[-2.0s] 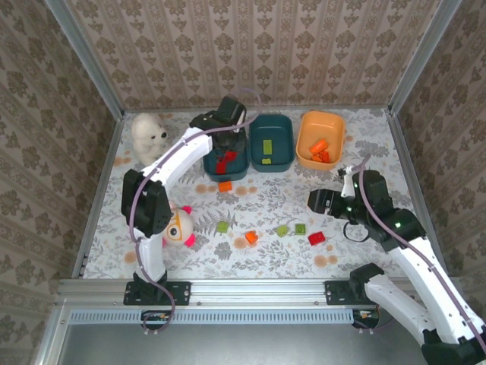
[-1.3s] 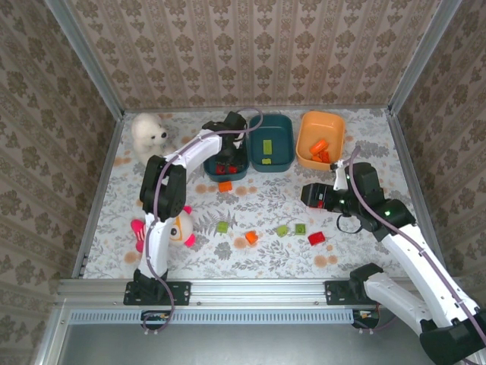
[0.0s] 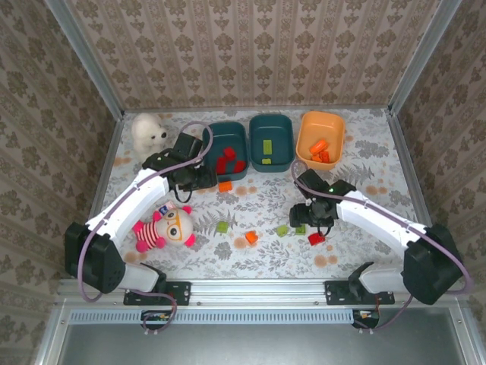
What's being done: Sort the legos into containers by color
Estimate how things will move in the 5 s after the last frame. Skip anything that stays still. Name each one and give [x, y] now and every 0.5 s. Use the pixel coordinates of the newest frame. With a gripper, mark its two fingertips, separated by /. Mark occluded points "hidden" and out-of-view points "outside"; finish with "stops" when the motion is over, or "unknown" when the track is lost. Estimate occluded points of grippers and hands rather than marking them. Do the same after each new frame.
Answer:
green lego brick: [300, 229] [300, 229] [300, 229] [295, 212] [286, 183] [277, 154] stops
robot's left gripper: [184, 178]/[198, 175] [192, 176]/[206, 173] [207, 183]/[222, 179] [202, 180]/[218, 174] [201, 171]/[216, 165] [200, 173]/[215, 166] [212, 175]/[228, 173] [278, 198]/[293, 209] [311, 209]/[324, 227] [308, 215]/[317, 230] [308, 217]/[312, 223]
robot's right gripper: [296, 223]/[316, 223] [294, 227]/[311, 228] [295, 229]/[306, 230] [282, 185]/[291, 185] [274, 149]/[281, 150] [272, 147]/[285, 148] [282, 128]/[298, 129] [320, 186]/[338, 191] [366, 185]/[390, 198] [362, 185]/[387, 196] [356, 183]/[380, 193]

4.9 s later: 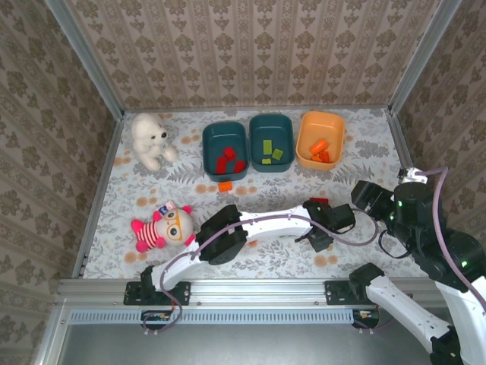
robot's left gripper: [311, 220]/[315, 226] [255, 151]/[262, 154] [205, 136]/[211, 136] [201, 142]/[208, 142] [200, 144]/[213, 142] [169, 158]/[187, 149] [149, 193]/[166, 182] [147, 198]/[163, 186] [148, 199]/[164, 188] [174, 201]/[190, 193] [218, 176]/[235, 173]
robot's right gripper: [359, 184]/[383, 196] [330, 151]/[355, 158] [284, 151]/[305, 156] [277, 155]/[297, 160] [273, 160]/[293, 161] [229, 199]/[254, 192] [210, 194]/[235, 188] [214, 190]/[233, 187] [219, 187]/[230, 185] [250, 174]/[264, 173] [310, 129]/[321, 134]

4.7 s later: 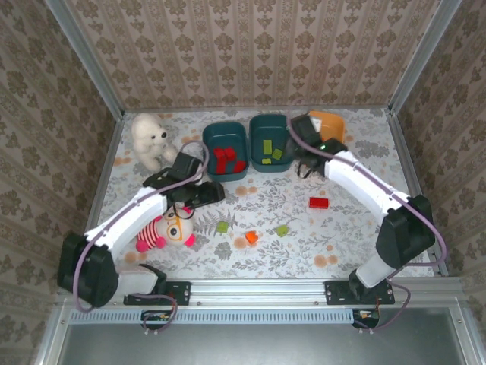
long red lego brick: [318, 203] [318, 203] [318, 203] [318, 203] hidden hidden hidden hidden [229, 144] [224, 145] [223, 143]
robot's left gripper: [194, 194]/[211, 189] [227, 173]/[244, 172] [249, 175]/[266, 180] [282, 176]/[300, 187] [302, 179]/[317, 194] [309, 186]/[320, 199] [305, 184]/[311, 190] [226, 118]/[234, 119] [218, 136]/[225, 134] [207, 143]/[219, 137] [205, 136]/[220, 128]
robot's right gripper: [292, 144]/[305, 148] [311, 130]/[320, 137] [306, 131]/[318, 141] [310, 116]/[325, 129] [348, 144]/[368, 163] [353, 161]/[375, 180] [353, 161]/[375, 179] [296, 161]/[318, 169] [272, 168]/[293, 174] stops

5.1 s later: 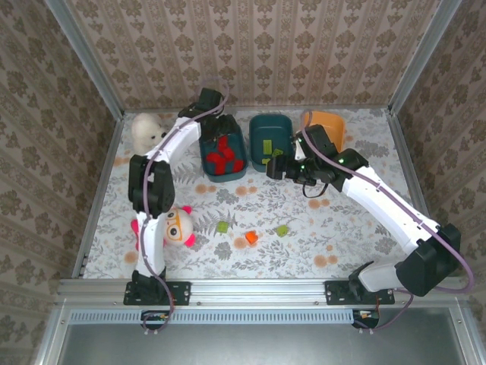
small orange lego brick: [251, 237] [251, 237] [251, 237] [251, 237] hidden hidden hidden [317, 131] stops
robot's left gripper: [204, 132]/[220, 124] [187, 159]/[207, 152] [171, 201]/[191, 195] [163, 206]/[184, 200] [162, 206]/[183, 199] [191, 189]/[211, 186] [224, 163]/[243, 161] [231, 166]/[250, 165] [219, 171]/[239, 169] [193, 206]/[211, 198] [203, 214]/[220, 216]
robot's right gripper: [270, 172]/[291, 176] [270, 214]/[293, 209] [253, 240]/[272, 228] [247, 245]/[258, 237] [249, 239]/[255, 235] [281, 153]/[289, 153] [314, 124]/[320, 128] [314, 127]/[324, 133] [313, 105]/[325, 111] [256, 149]/[271, 149] [267, 199]/[281, 196]

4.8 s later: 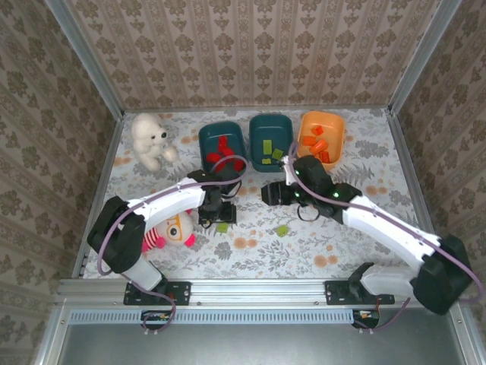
green lego brick: [222, 227] [222, 227] [223, 227] [224, 227] hidden hidden hidden hidden [263, 157] stops
robot's left gripper: [201, 212]/[219, 212] [206, 216]/[222, 220] [210, 214]/[222, 217] [213, 215]/[220, 217] [235, 153]/[243, 153] [256, 135]/[263, 136] [248, 135]/[255, 136] [248, 143]/[255, 145] [246, 137]/[256, 140] [236, 131]/[248, 132] [207, 177]/[222, 174]
robot's right gripper: [263, 193]/[277, 190] [268, 200]/[281, 196] [267, 202]/[281, 198] [266, 199]/[281, 196] [286, 172]/[302, 172] [298, 165]/[314, 169] [302, 170]/[318, 175] [304, 171]/[319, 176] [303, 173]/[319, 178] [295, 193]/[312, 194] [275, 231]/[294, 225]

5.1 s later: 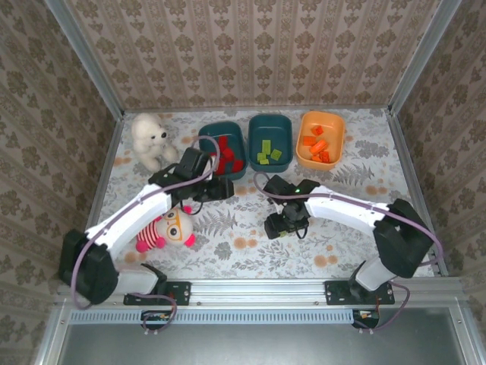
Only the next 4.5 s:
green lego brick: [282, 230] hidden hidden hidden hidden [280, 148] stops
robot's left gripper: [204, 187]/[219, 184] [199, 193]/[214, 189] [198, 193]/[212, 187] [193, 149]/[205, 140] [192, 147]/[204, 138] [192, 146]/[204, 137] [186, 146]/[198, 137] [148, 184]/[173, 168] [106, 209]/[133, 195] [124, 189]/[149, 182]
robot's right gripper: [273, 234]/[291, 229] [276, 234]/[288, 230] [273, 216]/[281, 213] [274, 132]/[282, 132] [274, 134]/[281, 135] [275, 139]/[287, 142] [270, 116]/[288, 120] [300, 158]/[330, 162] [348, 188]/[376, 198] [330, 164]/[357, 167]

